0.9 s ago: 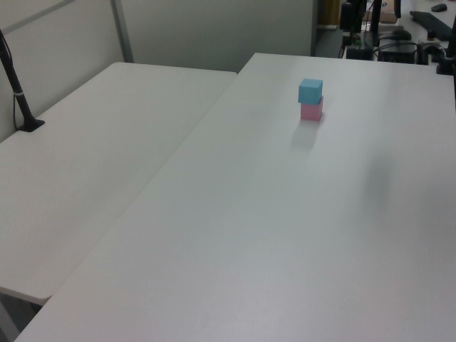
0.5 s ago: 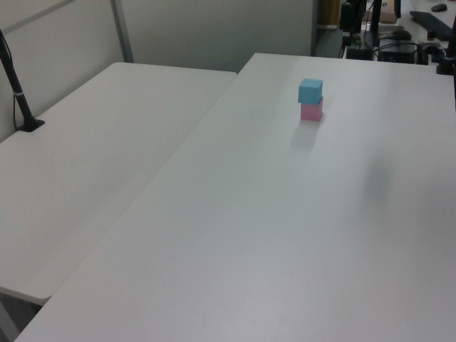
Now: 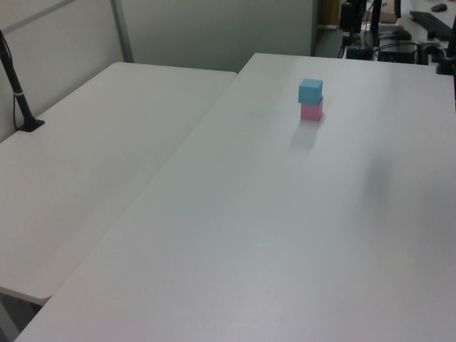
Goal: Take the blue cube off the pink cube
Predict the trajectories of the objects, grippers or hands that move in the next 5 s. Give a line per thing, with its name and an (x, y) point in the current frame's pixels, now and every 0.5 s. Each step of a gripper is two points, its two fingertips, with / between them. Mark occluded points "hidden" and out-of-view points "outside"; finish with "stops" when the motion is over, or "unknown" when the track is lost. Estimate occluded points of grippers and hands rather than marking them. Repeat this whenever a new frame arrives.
blue cube: (311, 91) (311, 91) (311, 91) (311, 91) (311, 91) (311, 91) (311, 91) (320, 85) (333, 95) (336, 119) (326, 134)
gripper: (356, 33)/(347, 45) (356, 33)/(347, 45) (344, 37)/(337, 50) (334, 38)/(329, 52) (318, 60)/(309, 74) (320, 70)/(308, 84) (320, 85)/(310, 97) (322, 81)/(315, 89) (340, 90)/(336, 99) (341, 114)/(339, 124) (331, 130)/(327, 141)

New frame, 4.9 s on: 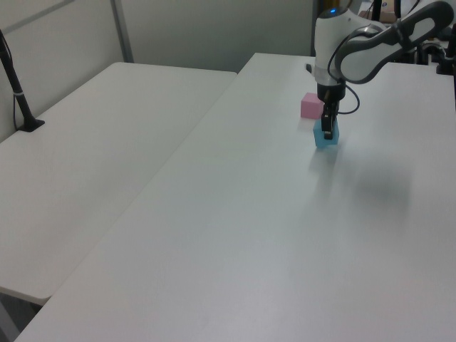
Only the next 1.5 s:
gripper: (332, 128)/(329, 139) (332, 124)/(324, 141) (337, 86)/(327, 102) (360, 34)/(347, 47)

